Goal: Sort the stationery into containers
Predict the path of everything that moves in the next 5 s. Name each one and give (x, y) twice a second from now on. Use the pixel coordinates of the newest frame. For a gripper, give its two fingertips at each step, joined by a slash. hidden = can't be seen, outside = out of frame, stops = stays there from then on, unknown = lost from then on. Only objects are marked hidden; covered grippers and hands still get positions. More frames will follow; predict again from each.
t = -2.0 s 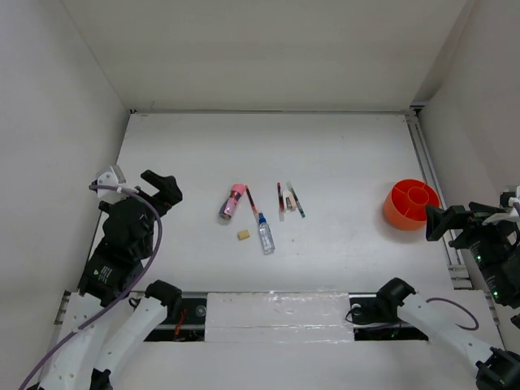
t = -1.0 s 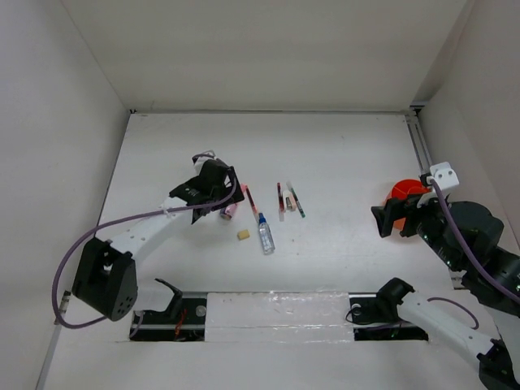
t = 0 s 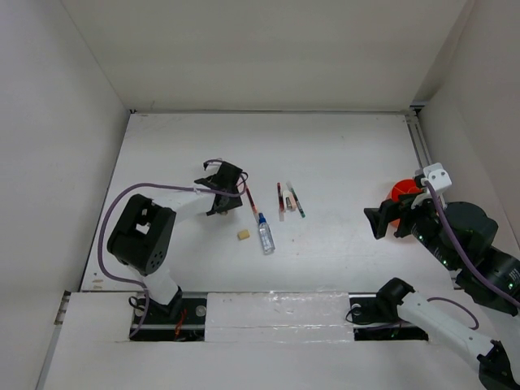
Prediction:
pink-capped clear tube: (232, 202) hidden (230, 184) (236, 177) (246, 172) (250, 174) (274, 169) (323, 156) hidden hidden hidden
robot's left gripper: (217, 208)/(232, 204) (219, 204)/(231, 200) (223, 200)/(236, 196) (229, 195)/(241, 192) (240, 190)/(251, 191) (244, 190)/(254, 193) (246, 191)/(255, 194) (223, 185)/(249, 181) (197, 193)/(227, 186) (189, 192)/(220, 186) (190, 194)/(221, 188)
robot's right gripper: (365, 206)/(398, 194) (362, 207)/(394, 194) (354, 204)/(385, 192) (325, 185)/(354, 175) (270, 170)/(291, 162) (247, 168)/(265, 162) (242, 166)/(250, 163) (315, 144)/(327, 140) (408, 170)/(425, 176) (434, 172)/(450, 182) (437, 166)/(451, 175)

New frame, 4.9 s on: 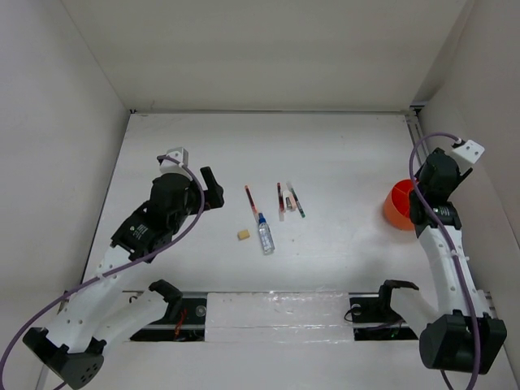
pink-capped clear tube: hidden hidden (423, 188) hidden hidden (414, 202) (414, 202) hidden hidden hidden hidden
robot's left gripper: (190, 194)/(221, 188) (191, 194)/(222, 189) (192, 194)/(223, 189) (192, 194)/(223, 189) (191, 194)/(222, 189) (187, 199)/(217, 188) (190, 200)/(218, 187) (250, 233)/(280, 229) (254, 243)/(282, 237) (259, 242)/(275, 237) (266, 241)/(273, 240)
robot's right gripper: (436, 166)/(451, 176) (439, 165)/(453, 174) (433, 171)/(446, 180) (427, 179)/(441, 188) (417, 166)/(445, 182) (349, 139)/(382, 144) (311, 164)/(344, 158) (337, 166)/(372, 162) (342, 173)/(377, 168) (339, 175)/(373, 168) (338, 175)/(372, 168)

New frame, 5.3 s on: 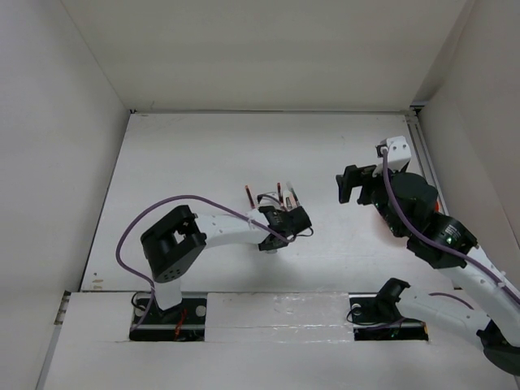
clear bottle with blue cap: (268, 234) (294, 200) (304, 196) (309, 194) (311, 193) (342, 174) (400, 150) (445, 153) (448, 179) (448, 191) (449, 196)
robot's left gripper: (268, 244)/(275, 242) (286, 221)/(295, 222) (302, 206)/(309, 211) (306, 205)/(313, 210) (300, 201)/(312, 210) (284, 195)/(314, 212) (258, 220)/(289, 228) (257, 237)/(287, 245) (261, 235)/(290, 243) (264, 236)/(292, 245) (264, 240)/(292, 250)
robot's right gripper: (339, 174)/(373, 167) (352, 165)/(384, 159) (307, 182)/(327, 167) (302, 181)/(308, 175) (300, 180)/(304, 177) (325, 158)/(331, 155) (394, 123)/(402, 120) (438, 132)/(447, 130) (447, 158)/(455, 158) (451, 172)/(459, 174) (459, 172)/(467, 175)

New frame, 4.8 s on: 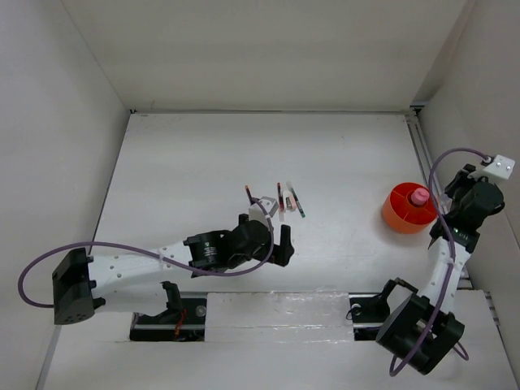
clear bottle with blue cap: (451, 196) (446, 195) (442, 194) (438, 193) (435, 194) hidden hidden hidden (429, 204) (429, 204) hidden
robot's left gripper: (265, 240)/(293, 250) (264, 235)/(292, 245) (264, 234)/(291, 245) (263, 233)/(291, 244) (263, 233)/(290, 243) (262, 232)/(290, 242) (261, 231)/(289, 241) (253, 205)/(284, 203) (234, 202)/(262, 195) (279, 202)/(308, 200) (282, 204)/(308, 201)
robot's right gripper: (460, 171)/(468, 174) (455, 171)/(463, 174) (449, 167)/(456, 170) (451, 169)/(459, 173) (446, 172)/(453, 175) (444, 176)/(453, 180) (443, 164)/(470, 178) (404, 115)/(443, 122) (332, 162)/(366, 154) (348, 163)/(383, 159) (351, 168)/(385, 162)

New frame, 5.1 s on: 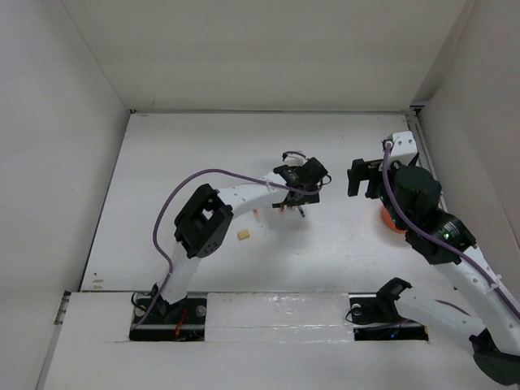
small pink and white stapler: (289, 201) hidden hidden hidden hidden hidden hidden (289, 177) (295, 181) stops
robot's left gripper: (282, 203)/(308, 200) (279, 207)/(301, 204) (280, 207)/(298, 205) (283, 206)/(296, 205) (287, 206)/(294, 205) (287, 205)/(293, 205) (288, 192)/(294, 192) (284, 184)/(290, 185) (291, 187)/(297, 190) stops
robot's right gripper: (350, 168)/(385, 163) (349, 170)/(383, 164) (348, 172)/(382, 166) (348, 173)/(381, 167) (348, 173)/(381, 167) (347, 173)/(380, 166) (355, 168)/(387, 162) (326, 167)/(349, 157) (296, 176)/(310, 163) (289, 177)/(299, 169) (287, 175)/(292, 170)

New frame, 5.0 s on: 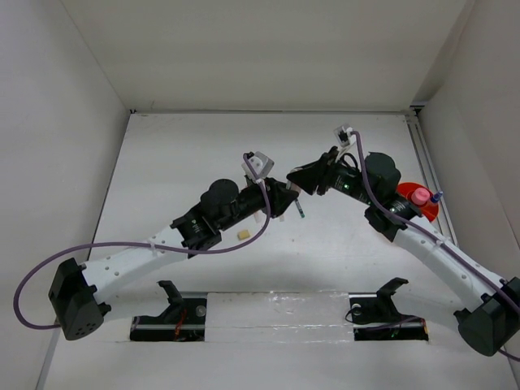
robot's left gripper: (289, 185)/(297, 191) (263, 183)/(293, 189) (224, 201)/(257, 201) (215, 204)/(248, 205) (217, 205)/(249, 207) stops
robot's right gripper: (287, 175)/(292, 170) (337, 152)/(345, 150) (400, 148)/(411, 151) (421, 160)/(431, 166) (418, 167)/(428, 172) (416, 170)/(426, 175) (414, 173)/(424, 177) (413, 175)/(423, 179) (412, 175)/(425, 181) (409, 172)/(428, 180) (382, 142)/(414, 148)

